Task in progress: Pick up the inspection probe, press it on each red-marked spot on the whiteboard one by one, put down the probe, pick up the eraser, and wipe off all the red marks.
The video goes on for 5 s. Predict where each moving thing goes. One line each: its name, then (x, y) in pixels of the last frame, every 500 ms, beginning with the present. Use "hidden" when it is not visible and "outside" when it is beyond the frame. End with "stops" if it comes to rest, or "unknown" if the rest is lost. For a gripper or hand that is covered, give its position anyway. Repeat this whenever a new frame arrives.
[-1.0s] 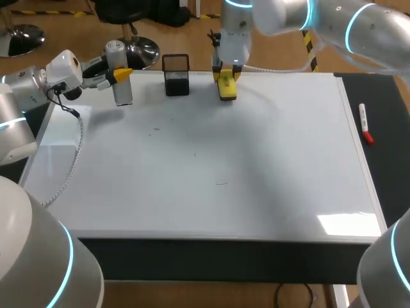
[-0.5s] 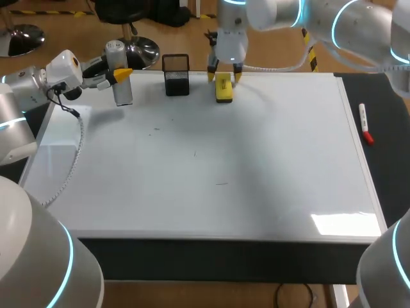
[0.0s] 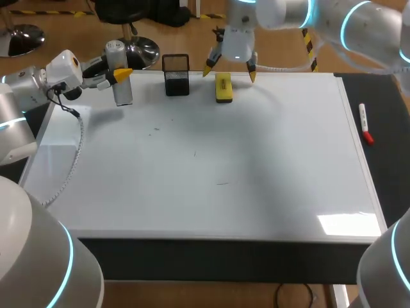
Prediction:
silver cylindrical inspection probe: (119, 73) (119, 73) (119, 73) (119, 73) (121, 71) (124, 66) (134, 50) (155, 28) (171, 28) (175, 38) (176, 47)
robot's left gripper: (124, 61) (124, 61) (124, 61) (124, 61) (124, 61) (125, 62) (138, 39) (161, 12) (178, 15) (181, 27) (183, 41)
robot's right gripper: (229, 79) (247, 69) (265, 56) (282, 49) (291, 51) stops

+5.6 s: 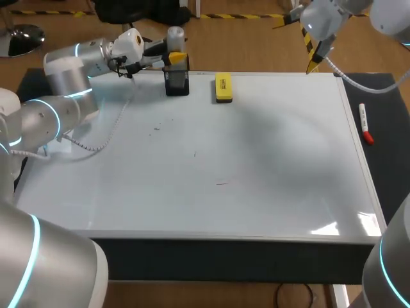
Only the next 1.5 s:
robot's left gripper: (182, 46) (180, 43) (159, 32) (140, 34)

